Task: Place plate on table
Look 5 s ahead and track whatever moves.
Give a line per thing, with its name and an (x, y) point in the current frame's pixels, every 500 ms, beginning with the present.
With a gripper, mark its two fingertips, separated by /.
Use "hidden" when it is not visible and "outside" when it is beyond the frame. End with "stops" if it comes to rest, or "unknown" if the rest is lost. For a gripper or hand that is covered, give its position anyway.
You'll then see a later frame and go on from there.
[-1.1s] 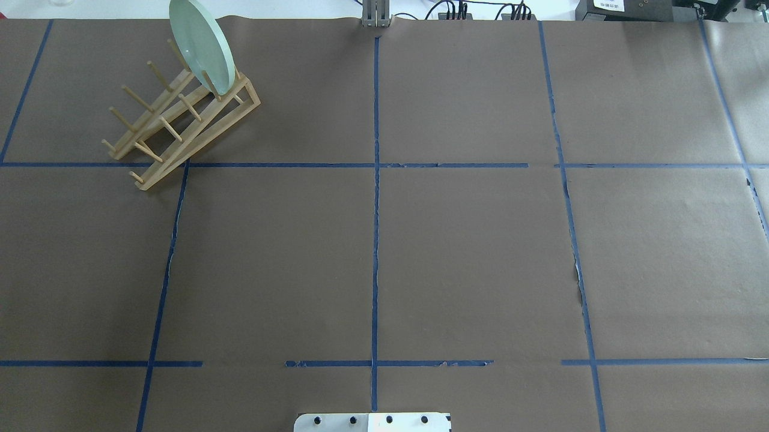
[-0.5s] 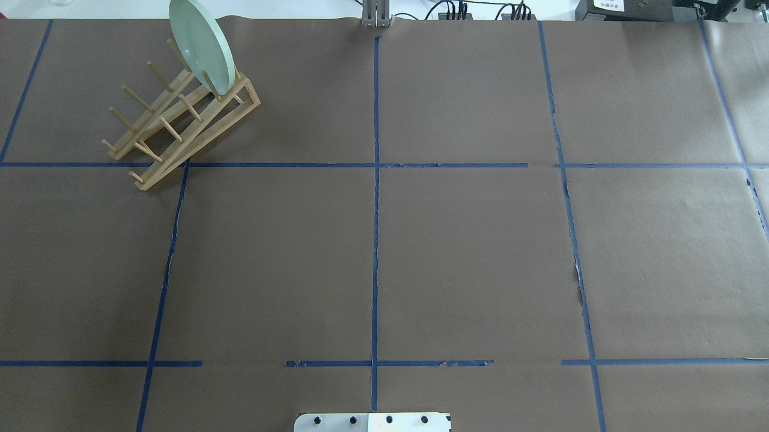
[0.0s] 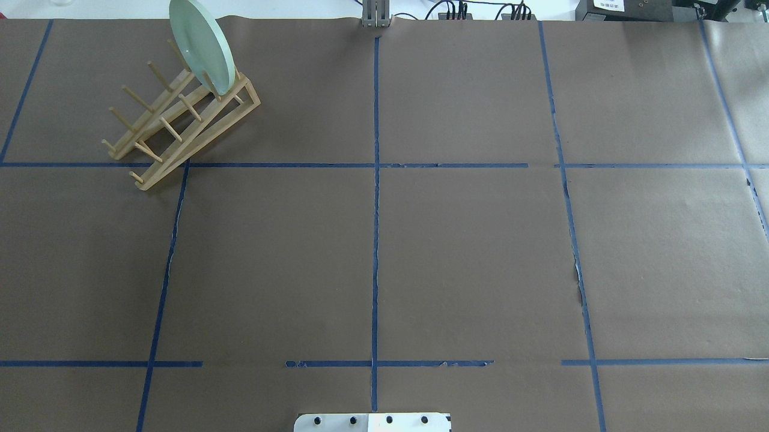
pale green plate: (202, 44) (202, 44) (202, 44) (202, 44) (202, 44) (202, 44) (201, 34) (199, 21) (198, 4) (212, 28) (257, 105)
robot gripper: outside outside (81, 18)/(45, 40) (129, 23)/(101, 37) (173, 32)/(151, 47) (188, 28)/(169, 44) outside outside outside outside (277, 65)/(263, 63)

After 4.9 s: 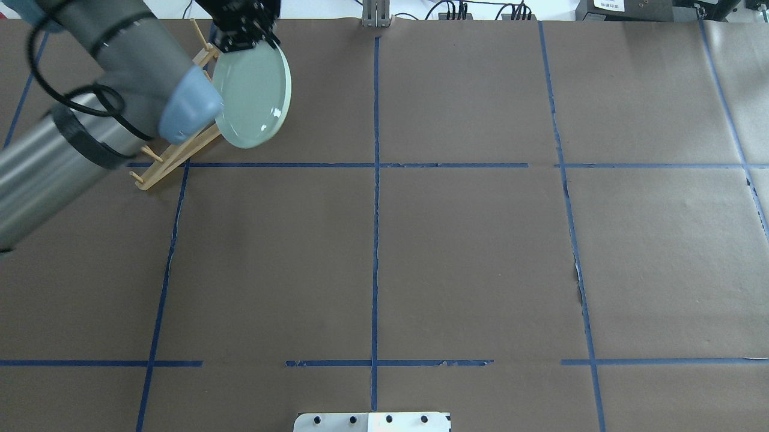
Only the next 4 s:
pale green plate: (251, 92) (277, 161) (267, 224) (264, 234) stops
robot gripper: (272, 46)/(256, 44) (297, 146)/(289, 141) (305, 203)/(303, 200) (298, 200)/(290, 200) (205, 135)/(187, 132) (95, 78)/(91, 62) outside outside outside

